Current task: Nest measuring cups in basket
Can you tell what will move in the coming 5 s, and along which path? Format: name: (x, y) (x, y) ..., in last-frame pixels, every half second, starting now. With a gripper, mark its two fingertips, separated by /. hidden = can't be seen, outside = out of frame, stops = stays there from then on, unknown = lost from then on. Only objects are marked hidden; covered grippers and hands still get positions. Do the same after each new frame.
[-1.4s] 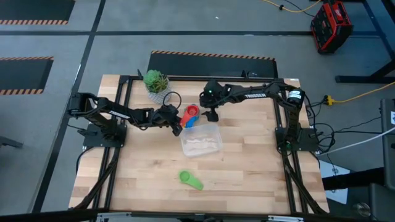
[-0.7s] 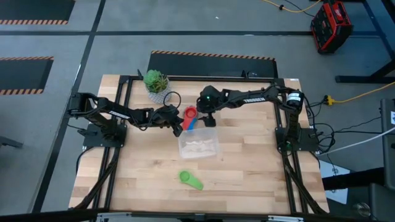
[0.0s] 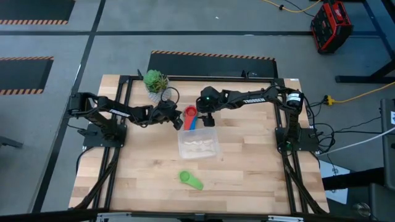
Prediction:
robot's left gripper: (182, 112)/(182, 112) (180, 113)/(180, 113) (181, 121)/(181, 121) (183, 126)/(183, 126) (183, 118)/(183, 119) (183, 114)/(183, 114) (181, 107)/(181, 107) (179, 100)/(179, 100) (176, 96)/(176, 97) (179, 115)/(179, 115) (169, 171)/(170, 172)
robot's right gripper: (198, 117)/(197, 107) (198, 117)/(197, 107) (203, 111)/(203, 100) (201, 105)/(201, 94) (197, 107)/(197, 97) (197, 111)/(197, 100) (199, 112)/(198, 101) (206, 111)/(204, 101) (212, 98)/(211, 86) (219, 96)/(219, 84) (218, 96)/(219, 84)

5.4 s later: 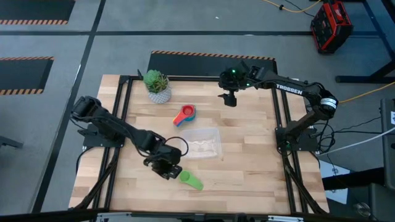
green measuring cup: (190, 179) (190, 179) (190, 179) (190, 179) (190, 179) (188, 180) (184, 181) (182, 160) (181, 124) (184, 104) (188, 102)
robot's left gripper: (166, 178)/(168, 179) (174, 170)/(179, 171) (178, 177)/(183, 178) (179, 176)/(184, 176) (177, 176)/(181, 176) (178, 175)/(179, 175) (177, 178)/(177, 178) (179, 154)/(179, 154) (182, 112)/(182, 112) (186, 96)/(186, 96) (192, 94)/(192, 94)

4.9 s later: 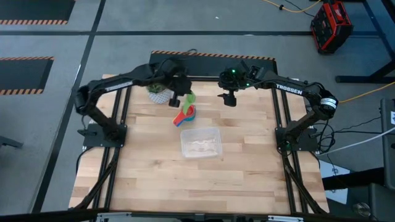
green measuring cup: (189, 101) (184, 108) (183, 110) (183, 110) (182, 111) (185, 115) (186, 117) (186, 117) (186, 117) (186, 116) (185, 113)
robot's left gripper: (192, 93)/(192, 93) (189, 102)/(189, 102) (189, 103)/(189, 104) (190, 103)/(190, 104) (189, 103)/(189, 104) (191, 107)/(190, 108) (193, 106)/(192, 109) (193, 117)/(191, 120) (191, 124)/(190, 126) (186, 126)/(185, 128) (183, 121)/(182, 122)

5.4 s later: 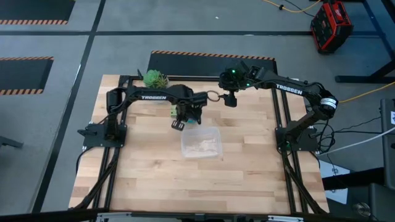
robot's left gripper: (185, 120)/(185, 120) (182, 102)/(182, 102) (178, 108)/(178, 108) (180, 117)/(180, 117) (179, 111)/(179, 111) (168, 97)/(168, 97) (166, 91)/(168, 95) (164, 88)/(168, 96) (163, 84)/(168, 93) (166, 93)/(170, 99) (174, 106)/(177, 110)
robot's right gripper: (218, 97)/(219, 85) (218, 97)/(219, 85) (218, 97)/(219, 85) (219, 97)/(220, 85) (226, 106)/(222, 94) (225, 109)/(222, 98) stops

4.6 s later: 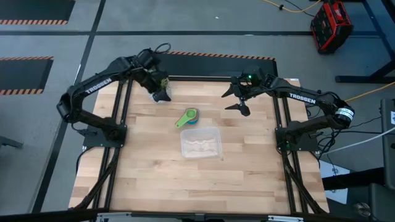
robot's left gripper: (167, 95)/(170, 100) (176, 108)/(179, 112) (177, 115)/(181, 118) (177, 117)/(181, 120) (180, 120)/(184, 122) (187, 123)/(189, 124) stops

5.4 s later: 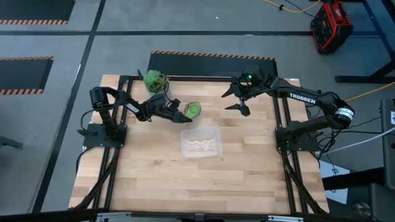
green measuring cup: (191, 113) (193, 112) (198, 112) (208, 124) (209, 137) (197, 147) (197, 151) (199, 152) (200, 151) stops
red measuring cup: (190, 113) (192, 112) (197, 113) (207, 125) (209, 137) (196, 147) (195, 151) (197, 152) (199, 152) stops
blue measuring cup: (191, 113) (194, 112) (199, 113) (209, 125) (210, 136) (197, 146) (196, 150) (197, 152) stops
clear plastic container: (201, 143) (201, 143) (201, 143) (201, 143) (201, 143) (201, 143) (201, 143) (202, 144) (204, 146) (205, 149) (207, 151)
robot's left gripper: (192, 121)/(192, 121) (195, 119)/(194, 119) (200, 122)/(200, 122) (210, 134)/(209, 134) (213, 146)/(213, 146) (203, 155)/(204, 155) (200, 157)/(201, 158) (203, 160)/(204, 160) (205, 159)/(206, 159) stops

